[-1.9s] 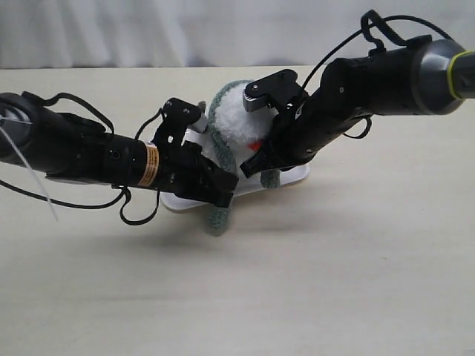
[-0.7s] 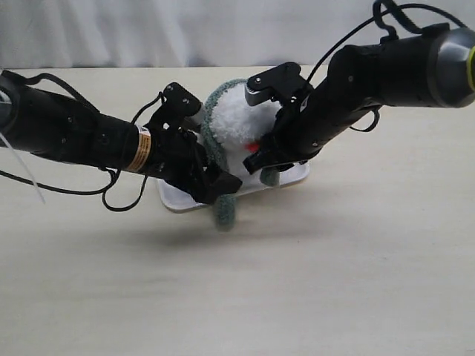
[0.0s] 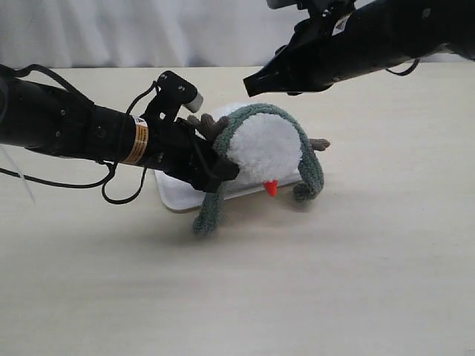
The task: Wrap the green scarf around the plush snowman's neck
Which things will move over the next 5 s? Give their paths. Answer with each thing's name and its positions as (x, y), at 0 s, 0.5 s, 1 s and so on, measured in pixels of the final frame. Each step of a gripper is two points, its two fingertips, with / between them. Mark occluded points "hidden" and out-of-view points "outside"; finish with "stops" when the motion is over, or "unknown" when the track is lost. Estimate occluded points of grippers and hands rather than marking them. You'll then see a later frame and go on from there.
white plush snowman: (257, 145) (255, 145) (247, 127) (240, 115) (231, 106) stops
green scarf: (259, 160) (258, 162) (250, 146) (246, 132) (238, 131) stops
white rectangular tray: (229, 164) (229, 164) (225, 150) (220, 141) (211, 118) stops
left gripper: (234, 177)/(238, 170) (217, 177)/(223, 159) (213, 171)/(221, 151) (185, 150)/(197, 128) (145, 115)/(148, 106) (149, 151)/(163, 124) (163, 151)/(171, 135) (171, 145)/(175, 136) (158, 117)/(162, 107) (162, 133)/(167, 121) (165, 149)/(170, 137)
right gripper: (249, 95)/(244, 81) (256, 124)/(247, 110) (244, 135)/(238, 124) (229, 112)/(223, 101) (214, 80)/(209, 69) (229, 86)/(222, 74) (231, 91)/(224, 79) (233, 96)/(226, 83) stops

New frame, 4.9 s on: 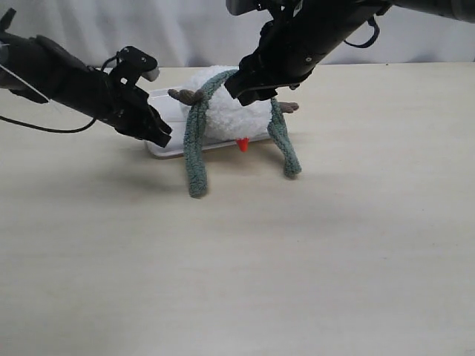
white plush snowman: (231, 106) (230, 111) (221, 116) (211, 108) (204, 99) (202, 92) (201, 88) (204, 89) (205, 88) (204, 85) (201, 83)
green scarf: (238, 131) (239, 136) (236, 141) (225, 131) (215, 120) (210, 115) (209, 111) (210, 111) (211, 108) (210, 105) (209, 103)
white rectangular tray: (211, 118) (209, 125) (200, 133) (197, 135) stops
left gripper: (165, 145)/(171, 133) (162, 163)/(168, 155) (154, 171)/(161, 162) (153, 172)/(160, 164) (153, 172)/(160, 164) (153, 172)/(160, 164) (153, 172)/(160, 164) (153, 172)/(160, 164) (153, 172)/(160, 164) (153, 172)/(160, 164) (155, 143)/(160, 134)
right gripper: (232, 97)/(225, 85) (232, 97)/(225, 85) (227, 141)/(217, 131) (209, 137)/(200, 128) (194, 124)/(186, 116) (186, 117)/(179, 108) (183, 103)/(176, 94) (180, 84)/(173, 73) (181, 100)/(174, 90) (176, 92)/(171, 82) (225, 98)/(220, 88)

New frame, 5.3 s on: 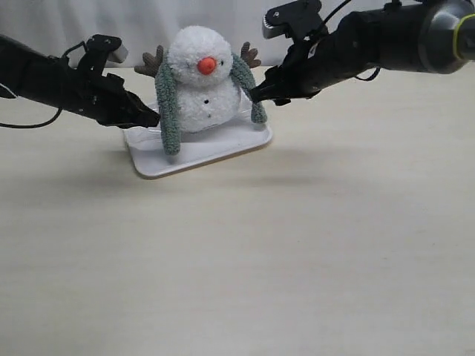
left gripper: (156, 125)/(160, 116) (184, 121)/(187, 112) (199, 136)/(203, 126) (195, 131)/(199, 122) (192, 126)/(196, 117) (194, 123)/(198, 114) (204, 122)/(208, 113) (214, 121)/(217, 112) (220, 127)/(223, 118) (229, 134)/(233, 124) (238, 140)/(242, 131)
right gripper: (254, 102)/(249, 92) (234, 104)/(229, 94) (229, 100)/(225, 90) (229, 108)/(225, 99) (229, 116)/(224, 107) (226, 118)/(222, 110) (220, 114)/(215, 106) (214, 110)/(209, 102) (207, 110)/(202, 102) (203, 110)/(197, 101) (198, 109)/(193, 100)

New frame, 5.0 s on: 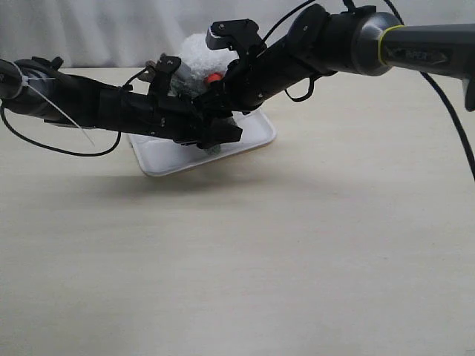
left gripper: (238, 140)/(242, 131) (222, 138)/(224, 128) (217, 135)/(220, 127) (220, 135)/(223, 126) (222, 142)/(225, 133) (223, 148)/(226, 139) (214, 158)/(218, 149) (205, 167)/(210, 158) (192, 175)/(198, 166) (131, 148)/(135, 136) (79, 120)/(82, 104)
right gripper: (198, 109)/(193, 100) (200, 116)/(196, 107) (212, 123)/(204, 109) (220, 114)/(208, 94) (202, 90)/(195, 74) (185, 66)/(181, 54) (185, 64)/(181, 52) (185, 61)/(181, 49) (187, 55)/(182, 42) (212, 34)/(206, 19) (269, 16)/(265, 3)

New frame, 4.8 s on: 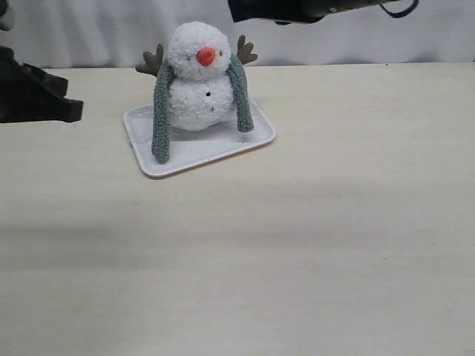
right gripper: (234, 21)/(229, 5) (323, 9)/(321, 1) (392, 7)/(390, 0) outside outside outside outside outside outside outside outside

